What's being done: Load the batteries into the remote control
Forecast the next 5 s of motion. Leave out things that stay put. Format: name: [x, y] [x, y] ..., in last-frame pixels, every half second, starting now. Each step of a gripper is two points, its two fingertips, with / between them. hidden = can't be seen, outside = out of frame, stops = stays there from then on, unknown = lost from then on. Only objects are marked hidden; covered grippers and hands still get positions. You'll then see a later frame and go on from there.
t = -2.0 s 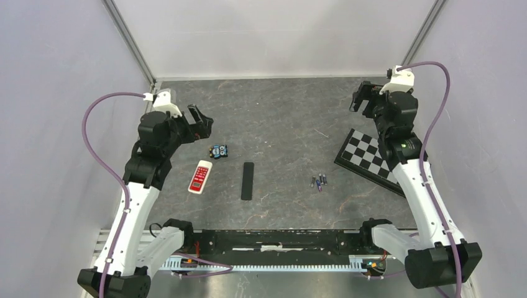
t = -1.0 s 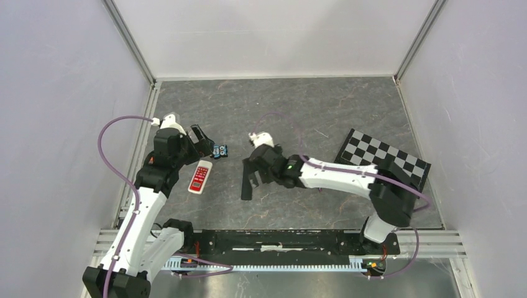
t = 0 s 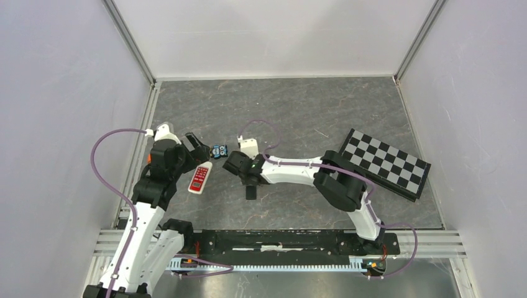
black remote control: [251, 181] [269, 168] [258, 162] [260, 151] [263, 147] [265, 148] [267, 152] [264, 145] [257, 112] [262, 98] [260, 100]
black battery cover: hidden hidden hidden [269, 132] [275, 135] [279, 139] [281, 144] [279, 140] [275, 114] [279, 106] [278, 109]
robot's left gripper: [188, 157]/[208, 147] [219, 170]/[234, 163] [243, 178]/[256, 174] [255, 173]/[256, 172] [261, 159]/[262, 159] [257, 163]/[257, 164] [256, 168]/[256, 169] [249, 147]/[257, 167] [237, 115]/[255, 118] [259, 100]/[265, 97] [260, 93]/[261, 93]
robot's right gripper: [248, 177]/[258, 175] [265, 165]/[274, 167] [252, 161]/[259, 166] [250, 153]/[267, 163] [275, 142]/[287, 129] [276, 161]/[277, 146] [273, 151]/[271, 139] [269, 144]/[269, 142] [270, 111]/[270, 110] [273, 101]/[273, 100] [271, 104]/[271, 104]

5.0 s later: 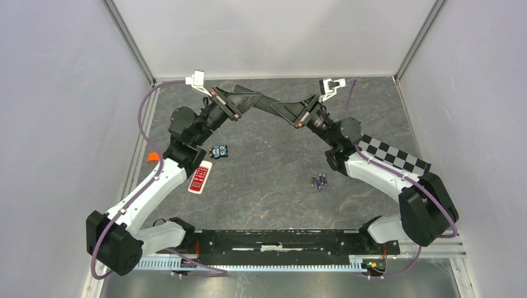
black remote control: [260, 100] [262, 105] [259, 111] [256, 114] [254, 117] [254, 127] [249, 132] [243, 136] [250, 140] [257, 147] [258, 147]
black battery cover: [278, 109] [278, 114] [275, 120] [271, 124] [267, 126] [271, 131] [279, 147] [287, 164] stops
robot's left gripper: [260, 93]/[261, 93] [259, 97]/[259, 96] [256, 102]/[257, 102] [255, 107]/[257, 106] [252, 110]/[254, 109] [254, 120]/[256, 120] [248, 128]/[250, 127] [241, 131]/[243, 130] [252, 133]/[254, 134] [261, 143]/[262, 145] [261, 142]/[262, 143]
robot's right gripper: [271, 104]/[271, 104] [279, 119]/[278, 120] [278, 123]/[281, 125] [275, 122]/[277, 124] [273, 127]/[274, 127] [271, 127]/[271, 128] [271, 139]/[271, 139] [285, 161]/[287, 162] [293, 161]/[304, 160] [312, 163]/[319, 163] [326, 172]/[330, 172]

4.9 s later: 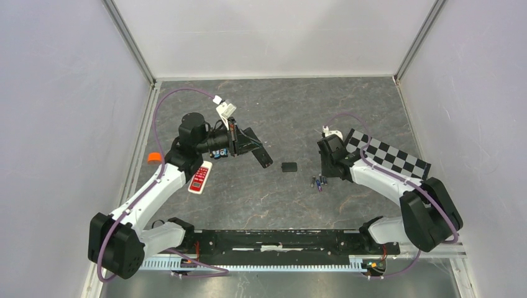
black remote control: [258, 147] [257, 147] [257, 147] [257, 147] [256, 147] [258, 145] [264, 138] [270, 132] [272, 128] stops
small dark battery: [324, 179] [324, 179] [325, 179] [325, 179] [325, 180] [321, 175] [305, 155] [290, 136] [283, 134] [281, 138] [281, 138]
robot's left gripper: [261, 142]/[262, 143] [260, 141]/[262, 143] [260, 142]/[261, 143] [259, 142]/[260, 143] [259, 142]/[260, 143] [259, 142]/[260, 143] [265, 135]/[266, 135] [272, 126]/[273, 126] [274, 122]/[275, 121] stops
robot's right gripper: [326, 171]/[330, 171] [325, 175]/[328, 175] [321, 175]/[328, 174] [320, 172]/[325, 171] [325, 178]/[329, 177] [326, 176]/[326, 176] [315, 143]/[315, 143] [290, 119]/[290, 119] [279, 128]/[279, 128] [276, 130]/[276, 130] [277, 133]/[277, 131]

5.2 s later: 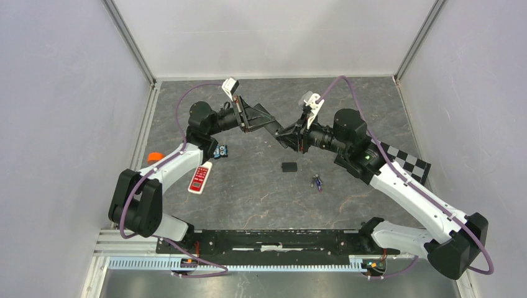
black remote control: [273, 126] [273, 124] [273, 114] [272, 110] [272, 107] [272, 106] [271, 107] [271, 109] [270, 111] [267, 119] [265, 130]
small dark battery: [281, 137] [282, 136] [282, 126] [282, 122] [282, 118] [282, 117] [282, 117] [282, 119] [281, 122] [278, 131] [274, 142]
robot's left gripper: [275, 118]/[275, 118] [275, 117]/[275, 116] [275, 107]/[275, 106] [275, 101]/[275, 100] [274, 100]/[274, 99] [274, 98]/[274, 98] [274, 100]/[274, 99] [273, 101]/[273, 100] [272, 101]/[272, 101] [267, 117]/[267, 117] [266, 127]/[266, 127]
robot's right gripper: [277, 135]/[279, 132] [274, 131]/[284, 120] [283, 107]/[300, 108] [275, 109]/[286, 115] [274, 111]/[279, 115] [275, 111]/[277, 113] [274, 111]/[280, 115] [282, 116]/[285, 117] [282, 118]/[285, 120] [291, 122]/[301, 122] [290, 135]/[299, 129]

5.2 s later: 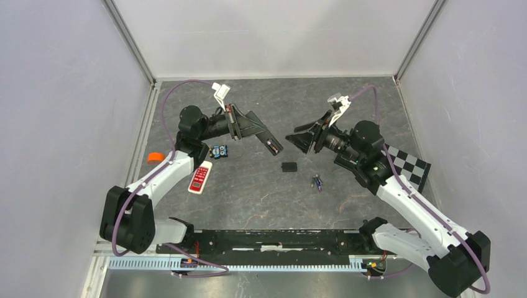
black remote control: [264, 133] [264, 131] [264, 128] [264, 130] [257, 132] [251, 139] [249, 143] [249, 144] [249, 144] [258, 153] [263, 155]
small dark battery: [273, 146] [273, 144] [273, 142] [272, 143] [265, 145] [259, 152] [258, 155] [258, 156] [258, 156] [265, 166] [269, 166]
small dark battery: [314, 181] [314, 181] [314, 181] [314, 181] [314, 181] [314, 181] [314, 181] hidden hidden [292, 156] [281, 157]
robot's left gripper: [266, 126]/[267, 127] [267, 123]/[267, 123] [267, 122]/[267, 122] [266, 123]/[266, 122] [258, 124]/[259, 124] [252, 136]/[253, 137] [251, 137]/[252, 138] [251, 138]/[252, 138] [251, 138]/[252, 138] [259, 148]/[260, 147] [264, 150]/[264, 149]
robot's right gripper: [286, 136]/[293, 129] [278, 137]/[281, 134] [278, 141]/[283, 136] [275, 143]/[281, 137] [283, 138]/[292, 131] [305, 166]/[313, 164] [309, 180]/[315, 179] [309, 181]/[314, 180] [311, 181]/[312, 181] [300, 167]/[300, 167] [277, 153]/[277, 153]

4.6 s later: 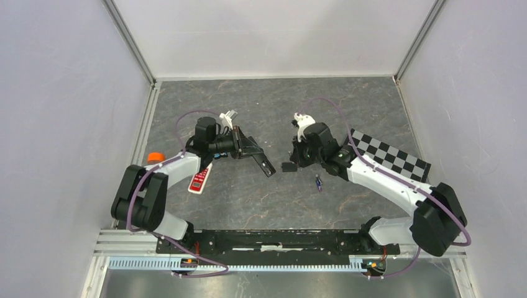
black remote control: [261, 156] [263, 154] [263, 152] [263, 151] [263, 147] [262, 130] [253, 110] [250, 106] stops
small dark battery: [267, 169] [270, 165] [269, 163] [270, 163] [271, 158] [273, 140] [265, 116] [262, 111] stops
small dark battery: [292, 156] [277, 157] [273, 161] [272, 161] hidden [275, 134] [266, 113] [263, 108] stops
robot's left gripper: [262, 151]/[263, 150] [264, 149]/[265, 148] [265, 147]/[265, 146] [265, 146]/[266, 145] [266, 144]/[266, 142] [265, 128]/[265, 127] [251, 101]/[250, 99] stops
robot's right gripper: [292, 158]/[292, 158] [276, 156]/[276, 156] [275, 163]/[275, 163] [275, 163]/[277, 162] [268, 161]/[277, 155] [271, 126]/[287, 121] [274, 113]/[282, 109] [271, 110]/[274, 110] [268, 103]/[270, 105] [266, 104]/[268, 106] [268, 107]/[270, 108]

